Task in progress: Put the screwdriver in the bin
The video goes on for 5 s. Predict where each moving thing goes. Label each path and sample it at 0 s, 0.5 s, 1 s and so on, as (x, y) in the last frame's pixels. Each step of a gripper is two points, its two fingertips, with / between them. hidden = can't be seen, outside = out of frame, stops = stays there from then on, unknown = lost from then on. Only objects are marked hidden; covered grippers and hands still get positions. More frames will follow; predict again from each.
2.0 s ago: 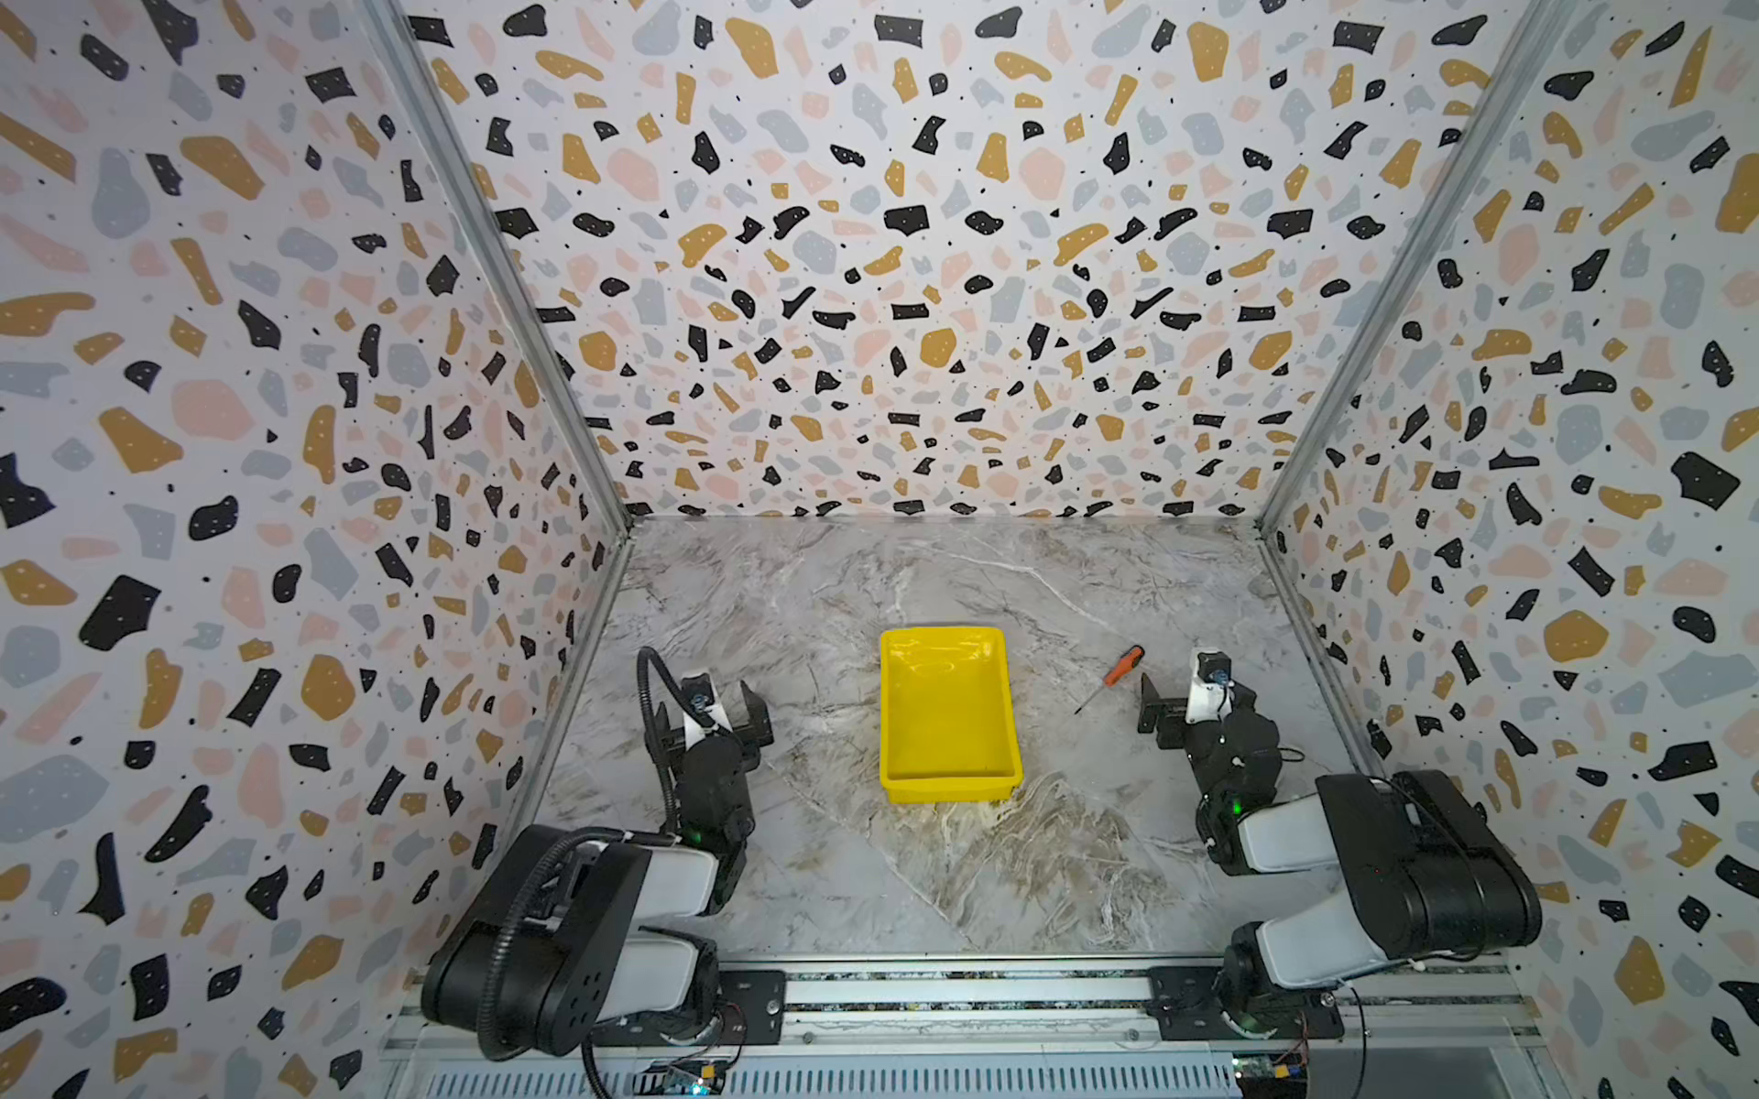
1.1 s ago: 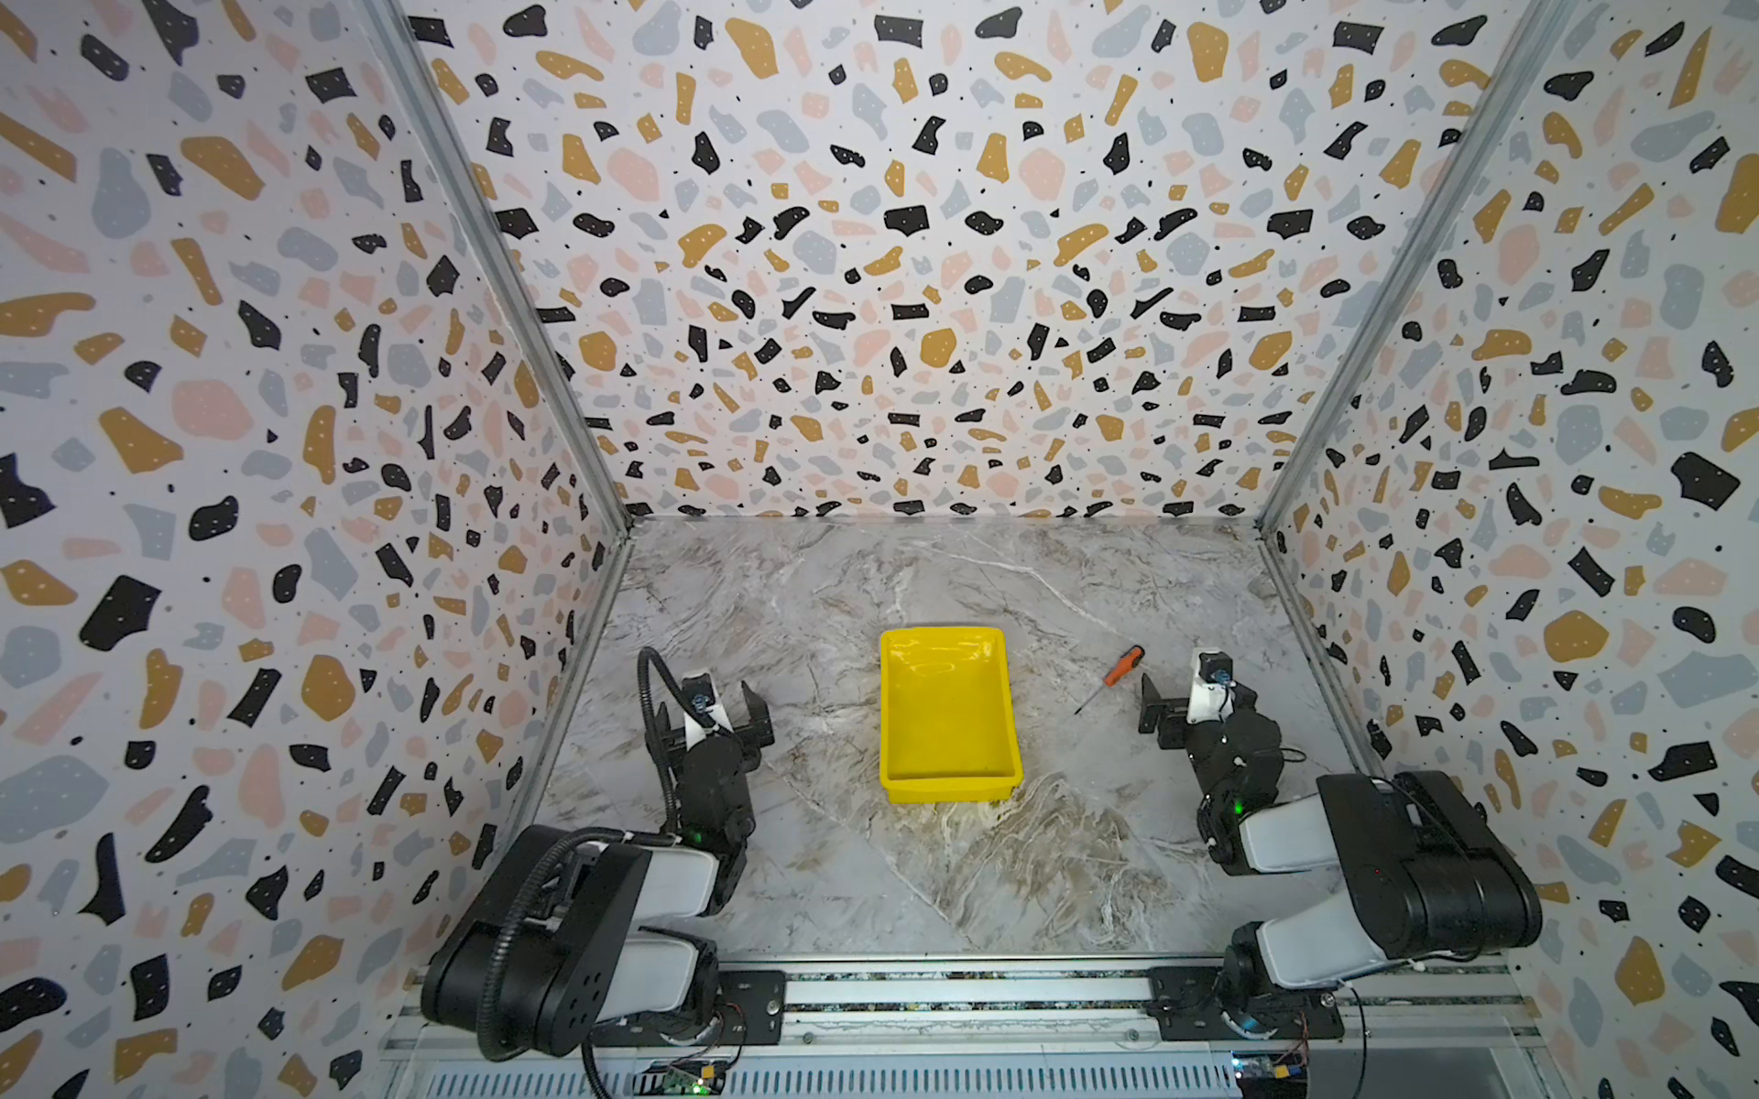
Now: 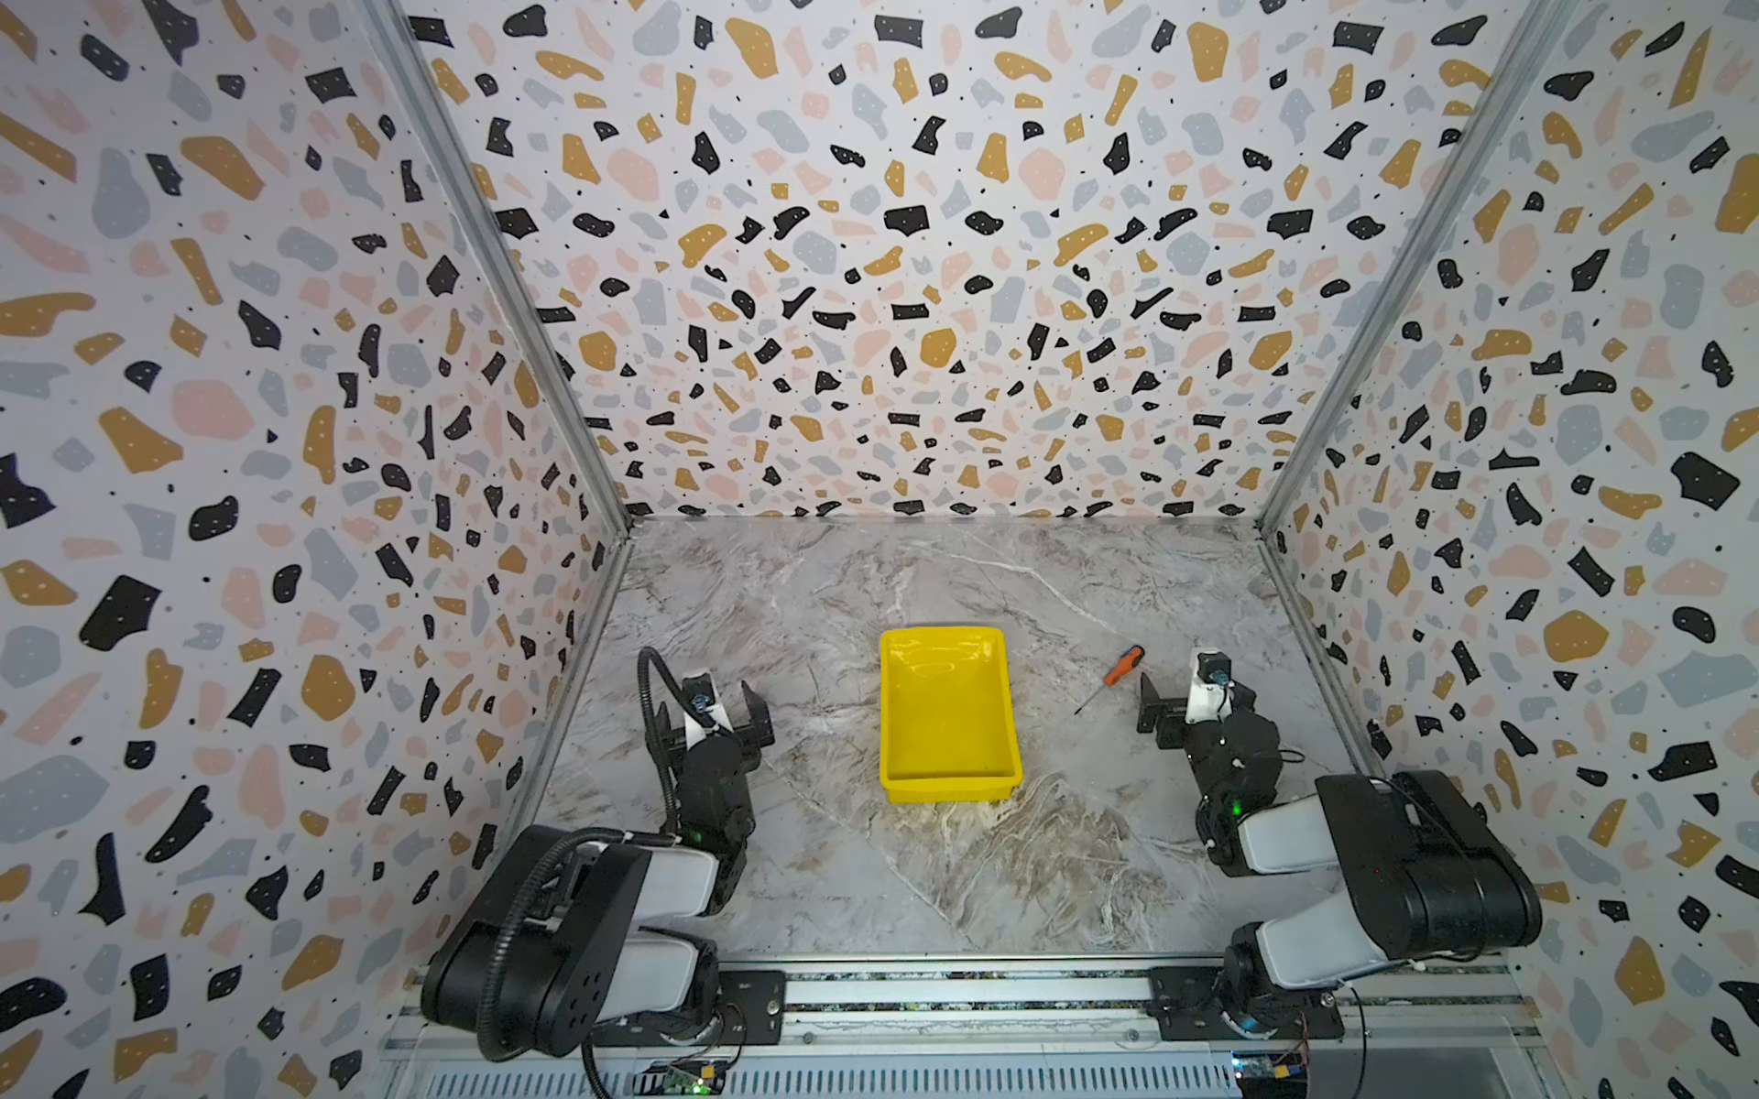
left gripper: (662, 703)/(742, 681) (671, 648)/(764, 635) (701, 703)/(786, 695) (671, 731)/(737, 687) (690, 758)/(748, 714) (693, 745)/(737, 687) stops
right gripper: (1143, 673)/(1228, 676) (1138, 646)/(1237, 651) (1174, 734)/(1250, 747) (1154, 745)/(1231, 753) (1154, 745)/(1228, 750) (1190, 723)/(1256, 753) (1130, 604)/(1160, 643) (1111, 632)/(1146, 666) (1088, 657)/(1126, 688) (1094, 668)/(1121, 687) (1105, 684)/(1127, 692)

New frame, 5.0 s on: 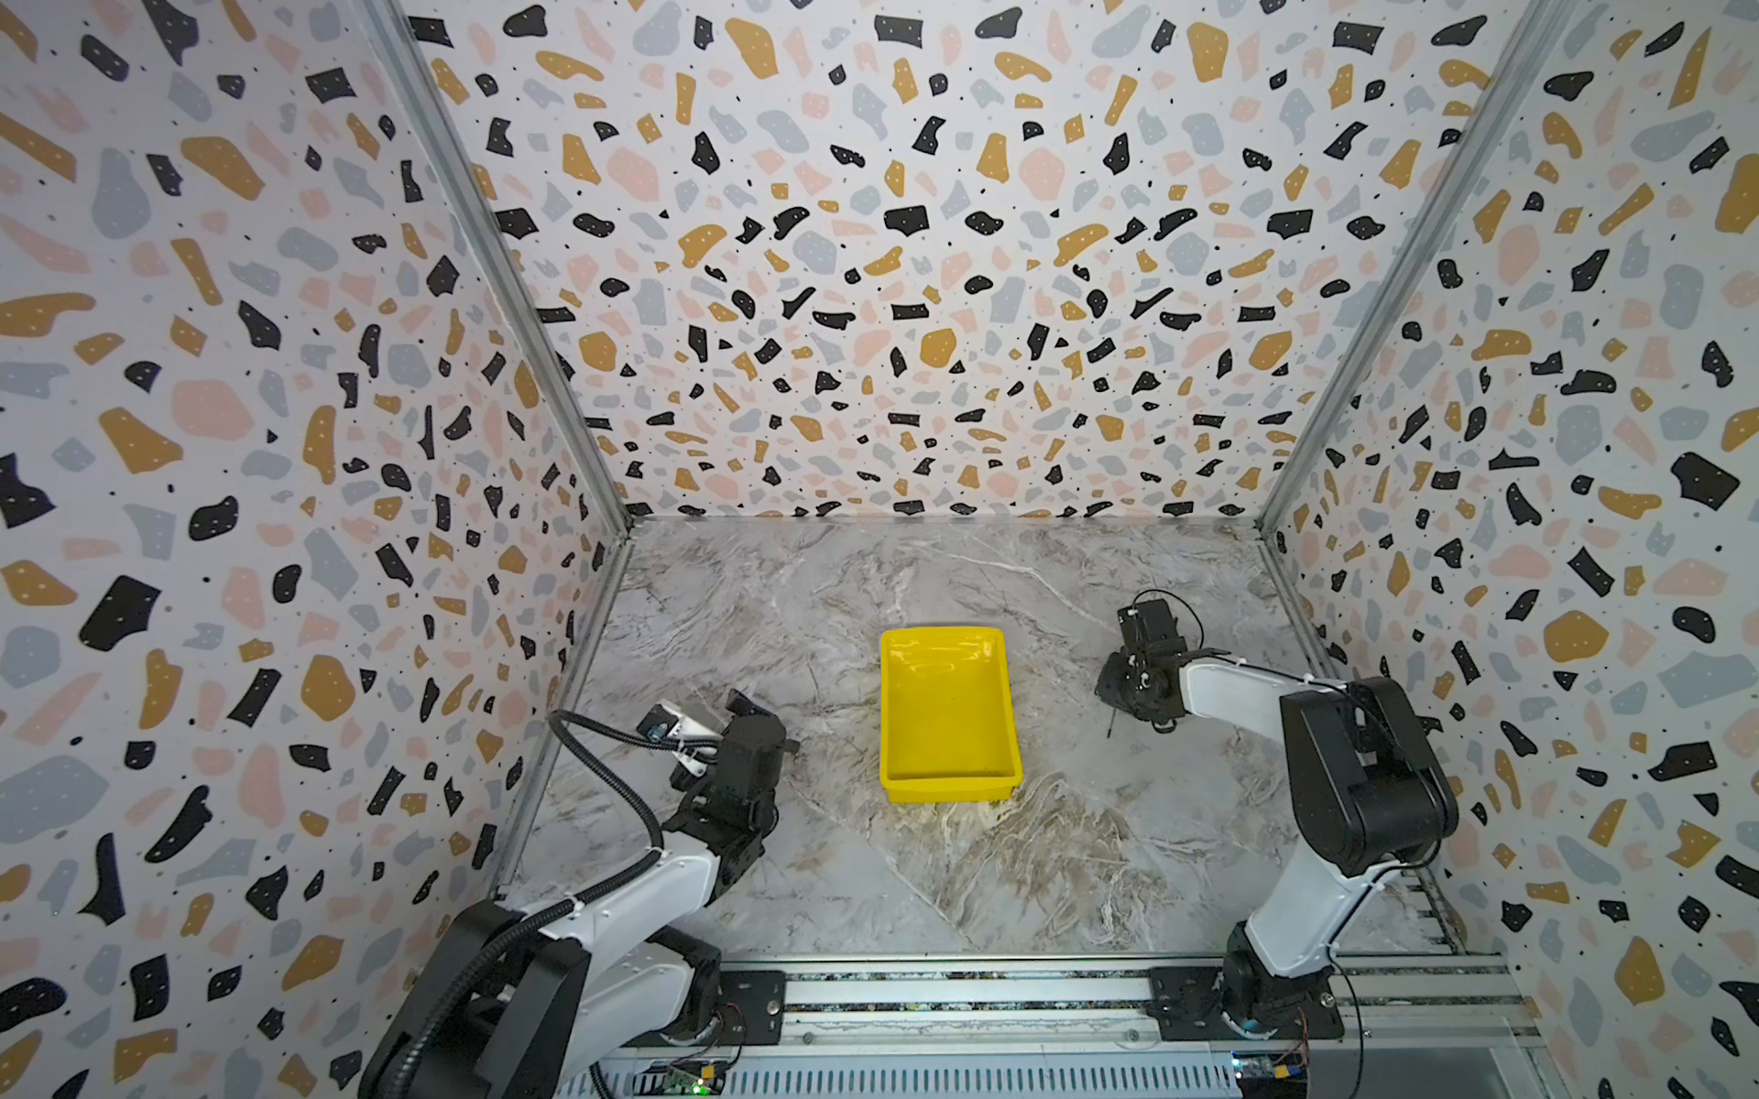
orange-handled screwdriver: (1119, 695) (1119, 692) (1077, 708) (989, 721) (952, 723) (944, 720) stops
left gripper: (695, 747)/(737, 690) (695, 747)/(737, 690) (703, 738)/(754, 686) (723, 713)/(790, 678) (728, 704)/(800, 674) stops
right gripper: (1105, 684)/(1127, 692) (1102, 679)/(1124, 687) (1061, 696)/(1083, 699) (974, 712)/(996, 712) (940, 710)/(960, 710) (933, 707)/(954, 707) (937, 673)/(974, 673) (1033, 632)/(1121, 632) (1091, 712)/(1168, 690) (1149, 676)/(1231, 676) (1147, 670)/(1229, 672)

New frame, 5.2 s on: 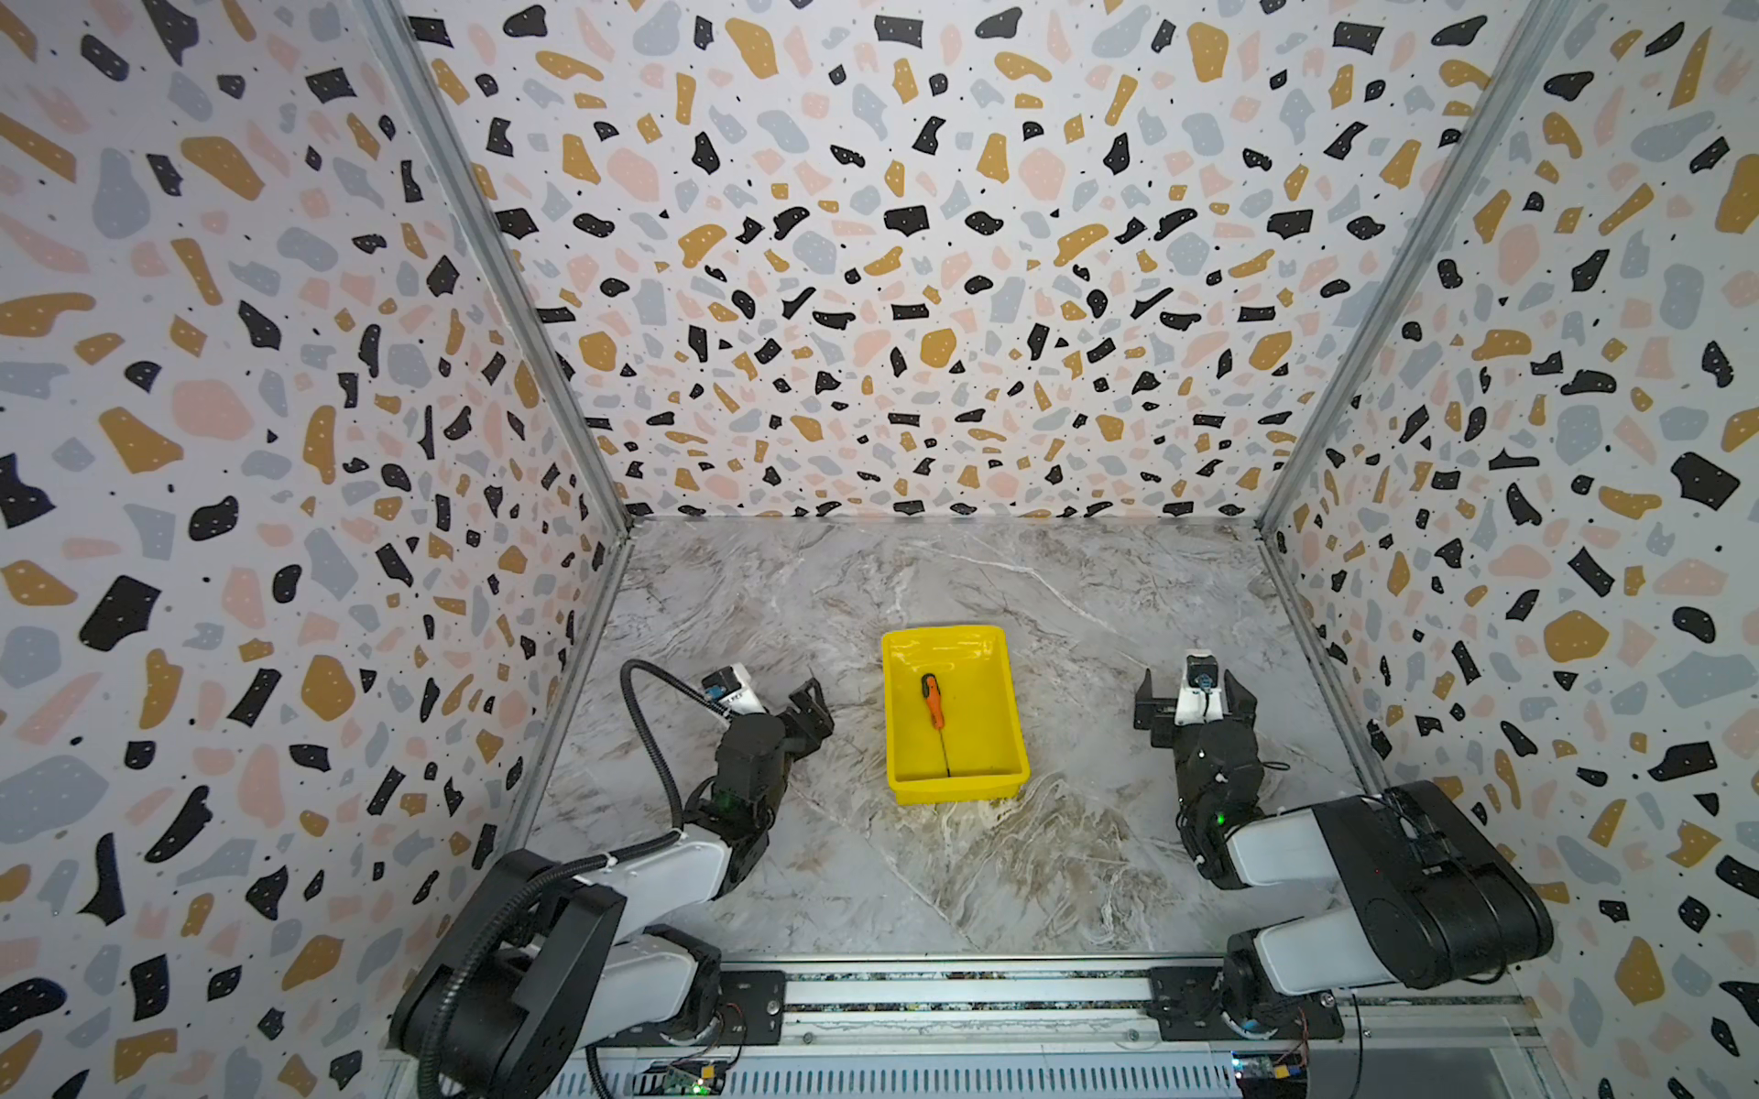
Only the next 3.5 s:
left gripper: (742, 703)/(814, 679) (734, 704)/(807, 679) (686, 694)/(763, 661) (655, 696)/(736, 663) (657, 717)/(739, 695) stops

